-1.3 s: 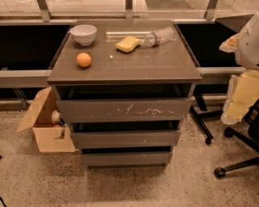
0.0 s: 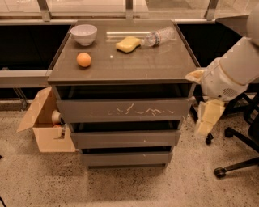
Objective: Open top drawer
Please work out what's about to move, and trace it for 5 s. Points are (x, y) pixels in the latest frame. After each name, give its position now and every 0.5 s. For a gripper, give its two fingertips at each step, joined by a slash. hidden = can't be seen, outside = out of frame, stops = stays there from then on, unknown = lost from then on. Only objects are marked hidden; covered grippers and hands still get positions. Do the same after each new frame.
gray scratched drawer: (124, 88) (124, 88) (124, 88) (124, 88) (124, 88) (124, 88) (124, 89) (124, 91) (124, 93) (124, 94) (124, 95)
robot gripper with yellow fingers: (186, 77)/(200, 135) (176, 87)/(190, 138) (172, 91)/(186, 138) (165, 91)/(177, 137) (160, 91)/(172, 135) (161, 94)/(171, 136) (160, 97)/(167, 131) (160, 99)/(162, 122) (160, 101)/(161, 116) (160, 96)/(166, 127) (159, 97)/(169, 134)

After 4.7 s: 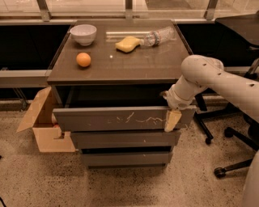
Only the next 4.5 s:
gray scratched drawer: (124, 95) (124, 95) (124, 95) (124, 99) (124, 108) (124, 114) stops
robot gripper with yellow fingers: (160, 94)/(168, 131) (159, 98)/(170, 136) (158, 103)/(172, 141) (158, 109)/(172, 143) (159, 120)/(168, 139) (161, 127)/(165, 137) (161, 127)/(165, 137) (159, 126)/(166, 139) (156, 121)/(169, 145) (157, 112)/(182, 150)

